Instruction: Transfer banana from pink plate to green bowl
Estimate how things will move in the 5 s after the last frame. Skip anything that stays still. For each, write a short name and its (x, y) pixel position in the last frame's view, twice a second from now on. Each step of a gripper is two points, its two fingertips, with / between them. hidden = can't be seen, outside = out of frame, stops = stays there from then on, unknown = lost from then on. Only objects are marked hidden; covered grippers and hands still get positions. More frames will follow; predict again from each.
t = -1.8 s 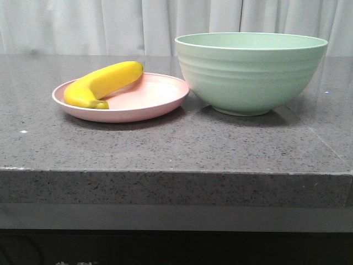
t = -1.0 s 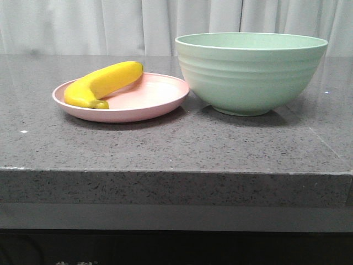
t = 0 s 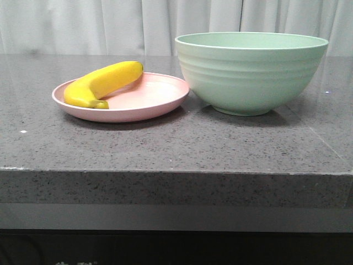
yellow banana: (102, 83) (102, 83) (102, 83) (102, 83) (102, 84) (105, 84) (107, 60) (105, 2) hidden hidden hidden
robot's left gripper: outside outside outside/(24, 21) (65, 74)/(92, 76) (71, 83)/(97, 84) (71, 94)/(100, 97) (80, 85)/(99, 86) outside outside outside outside

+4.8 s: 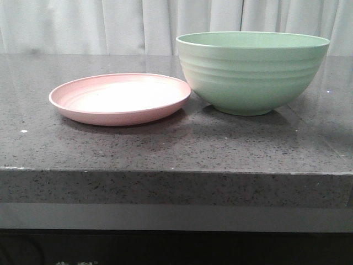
yellow banana: hidden hidden (190, 6) (257, 33) (255, 48) (252, 55) (250, 56) stops
robot's right gripper: outside outside outside outside outside/(279, 2) outside outside outside outside outside outside

